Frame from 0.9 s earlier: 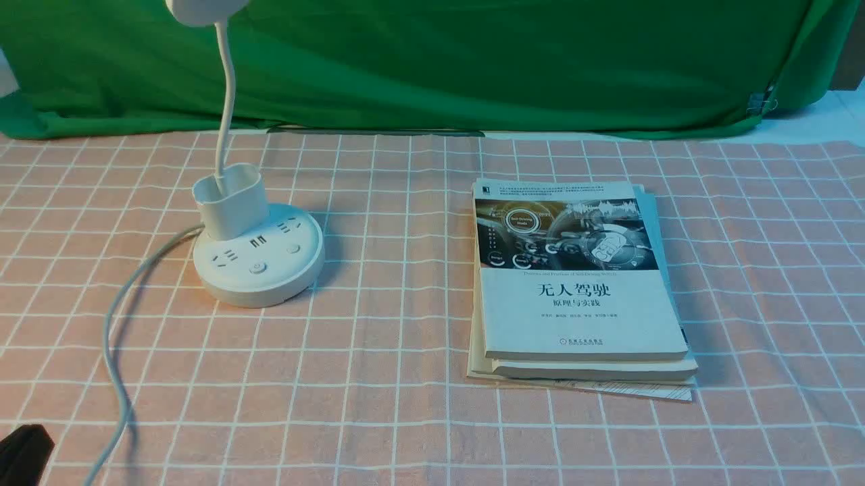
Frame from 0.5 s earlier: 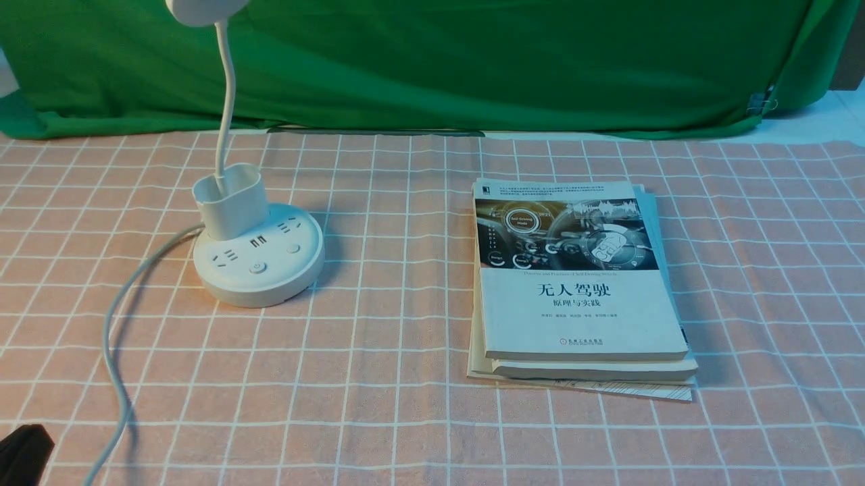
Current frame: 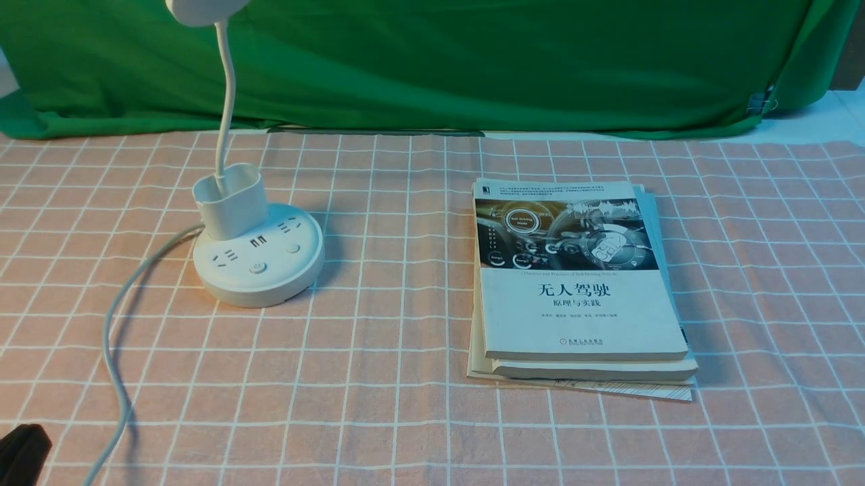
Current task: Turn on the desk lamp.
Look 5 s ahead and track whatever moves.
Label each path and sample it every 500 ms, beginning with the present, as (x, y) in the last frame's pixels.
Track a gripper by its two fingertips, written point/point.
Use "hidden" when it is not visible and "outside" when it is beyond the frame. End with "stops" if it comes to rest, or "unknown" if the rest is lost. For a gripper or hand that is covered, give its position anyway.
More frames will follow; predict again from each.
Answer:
robot's left gripper: (15, 432)/(15, 432) outside outside outside (227, 296)/(228, 296) (287, 221)/(287, 221) (295, 235)/(295, 235) (303, 241)/(303, 241) (323, 211)/(324, 211) (358, 290)/(359, 290) (226, 343)/(226, 344)

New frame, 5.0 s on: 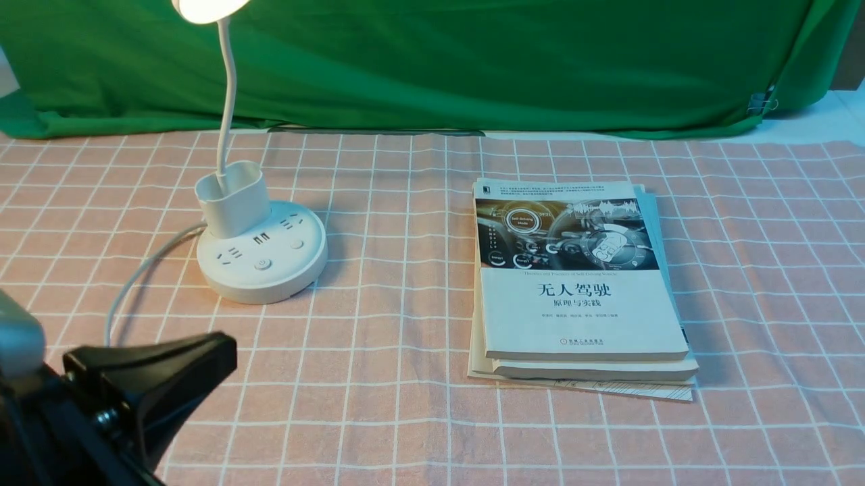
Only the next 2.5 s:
robot's left gripper: (226, 343)/(226, 344) (127, 398)/(127, 398) outside (13, 432)/(14, 432) stops

